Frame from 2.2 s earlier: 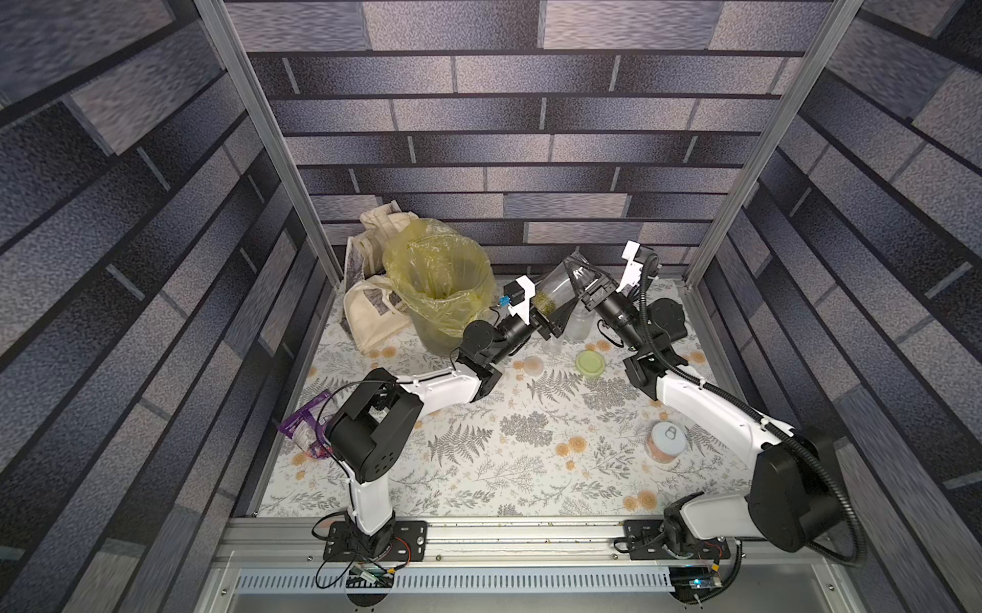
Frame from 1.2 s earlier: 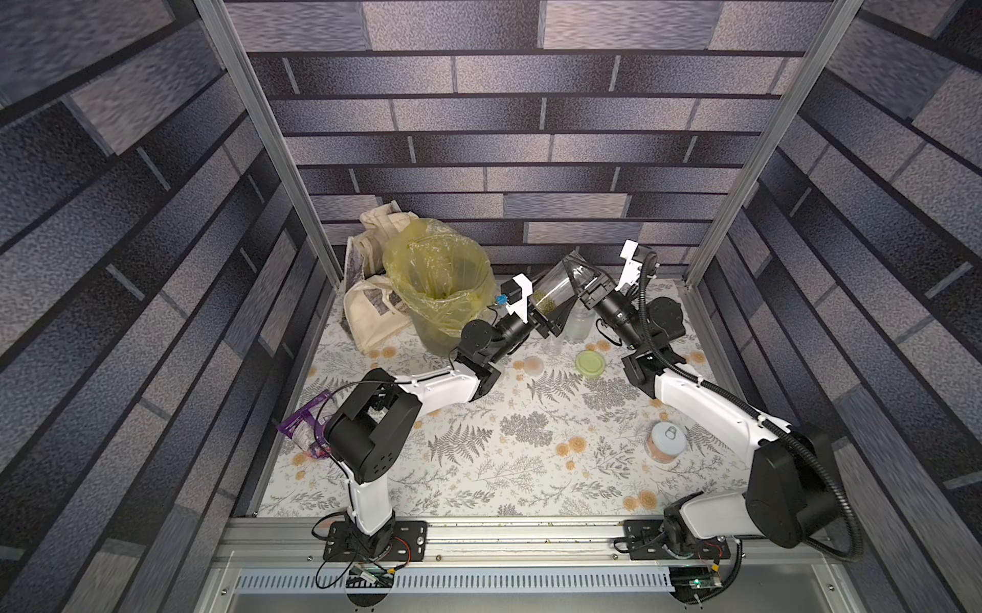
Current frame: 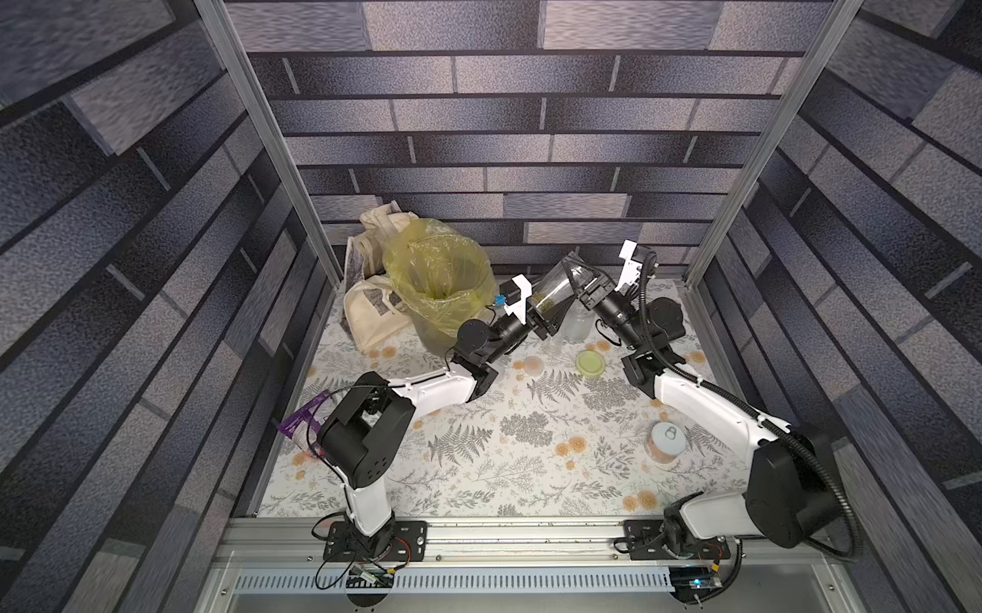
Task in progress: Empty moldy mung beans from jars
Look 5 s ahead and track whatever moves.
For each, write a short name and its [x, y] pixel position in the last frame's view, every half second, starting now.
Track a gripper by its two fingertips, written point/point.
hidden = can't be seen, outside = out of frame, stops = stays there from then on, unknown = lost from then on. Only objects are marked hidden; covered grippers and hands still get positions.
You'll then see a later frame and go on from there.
clear jar: [554, 288] [536, 284] [491, 269] [452, 259] [436, 270] [437, 268] [445, 269] [486, 295] [561, 328] [577, 325] [576, 321]
left gripper: [534, 284]/[568, 308] [516, 279]/[548, 303] [470, 267]/[505, 282] [434, 257]/[465, 268] [435, 254]/[447, 277] [440, 253]/[451, 276] [444, 255]/[457, 278] [464, 290]/[495, 304] [543, 311]/[568, 340] [560, 305]/[580, 340] [556, 304]/[579, 341]
right gripper: [560, 264]/[574, 253] [557, 270]/[572, 261] [554, 286]/[570, 281] [552, 302]/[569, 301] [557, 316]/[569, 315] [555, 319]/[569, 318] [556, 321]/[571, 318] [567, 318]/[579, 312] [578, 311]/[586, 304] [567, 314]/[578, 310] [562, 306]/[571, 299]

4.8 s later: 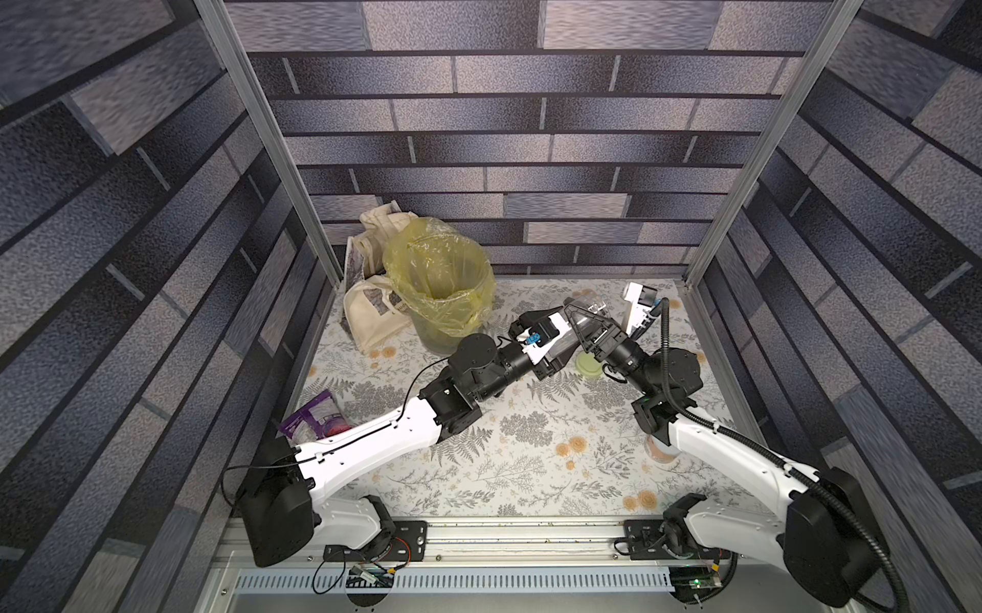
left gripper: [560, 308]/[580, 342] [549, 299]/[578, 340] [487, 310]/[530, 344] [452, 321]/[500, 346] [424, 331]/[474, 348] [420, 330]/[470, 345] [418, 328]/[468, 342] [403, 335]/[453, 342] [371, 348]/[419, 343] [360, 355]/[407, 347] [364, 363]/[409, 358]
right gripper: [563, 308]/[571, 300] [562, 302]/[571, 296] [553, 310]/[573, 302] [534, 331]/[561, 322] [512, 357]/[545, 345] [511, 364]/[544, 352] [510, 365]/[547, 351] [532, 350]/[577, 342] [590, 360]/[636, 355] [619, 362]/[666, 360] [627, 357]/[671, 360]

